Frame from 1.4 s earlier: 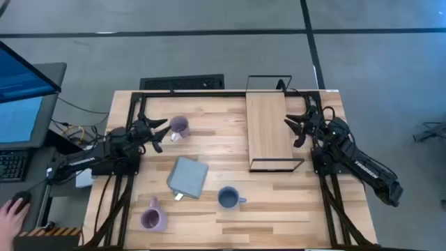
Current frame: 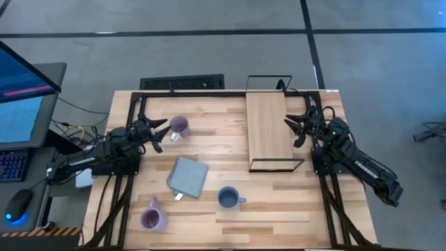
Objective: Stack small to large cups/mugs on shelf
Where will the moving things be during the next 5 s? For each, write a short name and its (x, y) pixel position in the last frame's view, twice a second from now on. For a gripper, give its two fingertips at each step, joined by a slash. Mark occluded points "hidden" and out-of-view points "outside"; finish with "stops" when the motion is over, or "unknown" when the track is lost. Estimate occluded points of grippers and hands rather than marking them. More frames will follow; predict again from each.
robot's right gripper: (284, 120)/(286, 115) (284, 120)/(286, 115) (284, 120)/(286, 115) (284, 120)/(286, 115) (284, 120)/(286, 115) (284, 120)/(286, 115) (284, 120)/(286, 115) (291, 113)/(293, 108) (292, 106)/(293, 100) (267, 123)/(266, 116) (246, 162)/(244, 156)

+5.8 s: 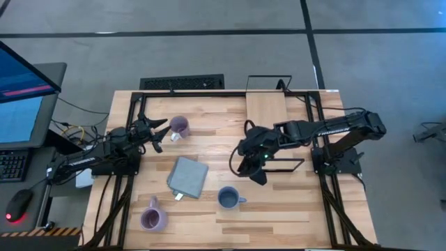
robot's right gripper: (239, 176)/(238, 171) (235, 177)/(233, 167) (246, 165)/(244, 153) (242, 189)/(240, 178) (234, 196)/(232, 184) (229, 201)/(228, 189) (236, 201)/(237, 190) (243, 205)/(245, 194) stops

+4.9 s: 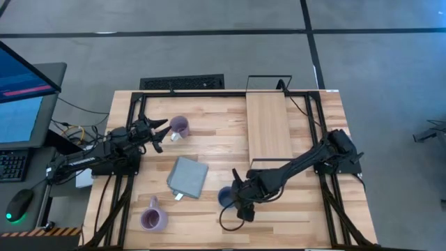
blue mug: (229, 197) (229, 197) (229, 195) (225, 190) (226, 168) (246, 137) (269, 123) (278, 136) (279, 141) (272, 142) (271, 143)
robot's right gripper: (241, 205)/(243, 194) (240, 205)/(242, 196) (240, 201)/(240, 199) (236, 195)/(237, 192) (236, 168)/(236, 165) (256, 143)/(257, 140) (289, 127)/(290, 124) (297, 144)/(298, 142) (289, 147)/(289, 144) (283, 145)/(283, 143) (281, 146)/(281, 144)

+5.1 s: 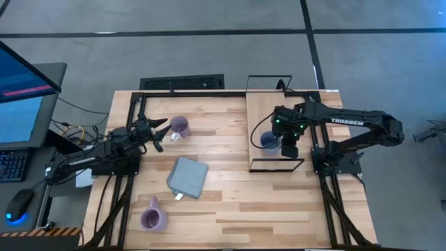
robot's right gripper: (282, 147)/(282, 143) (283, 144)/(284, 139) (284, 144)/(284, 139) (284, 144)/(285, 139) (284, 144)/(285, 139) (286, 147)/(288, 137) (276, 131)/(278, 120) (252, 119)/(254, 106) (237, 123)/(238, 111) (226, 129)/(226, 116) (224, 125)/(225, 111)

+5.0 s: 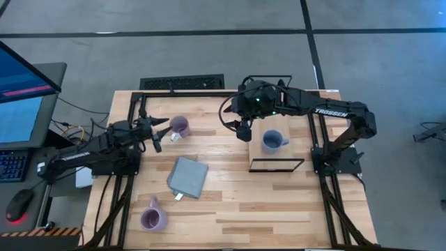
small purple mug with tag: (180, 127) (180, 127) (180, 127) (179, 127) (179, 127) (177, 126) hidden hidden hidden hidden (214, 122)
robot's left gripper: (170, 119)/(173, 126) (168, 116)/(170, 124) (168, 124)/(167, 132) (172, 128)/(169, 135) (174, 128)/(170, 134) (174, 134)/(174, 135) (186, 128)/(186, 128) (192, 126)/(192, 126) (212, 121)/(212, 121) (218, 125)/(218, 125) (218, 129)/(218, 129)
robot's right gripper: (224, 125)/(225, 111) (229, 128)/(230, 115) (231, 129)/(232, 116) (231, 129)/(232, 116) (232, 129)/(232, 117) (232, 130)/(233, 117) (234, 130)/(234, 118) (239, 131)/(240, 119) (254, 126)/(257, 114) (267, 122)/(270, 110) (268, 123)/(270, 111)

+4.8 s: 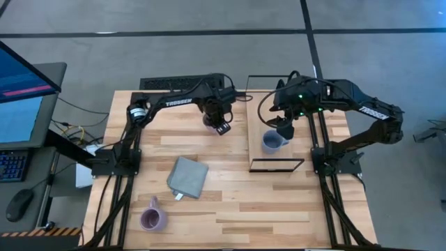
robot's left gripper: (218, 127)/(218, 128) (220, 127)/(221, 129) (221, 128)/(224, 132) (225, 121)/(228, 127) (222, 105)/(222, 113) (209, 96)/(209, 106) (185, 110)/(185, 120) (182, 119)/(183, 128) (182, 121)/(183, 130) (183, 124)/(182, 133) (182, 125)/(182, 135)
robot's right gripper: (268, 123)/(270, 110) (268, 123)/(270, 111) (268, 123)/(270, 111) (269, 123)/(271, 111) (270, 126)/(272, 114) (265, 126)/(267, 113) (246, 122)/(248, 110) (229, 133)/(231, 122) (225, 133)/(229, 123) stops

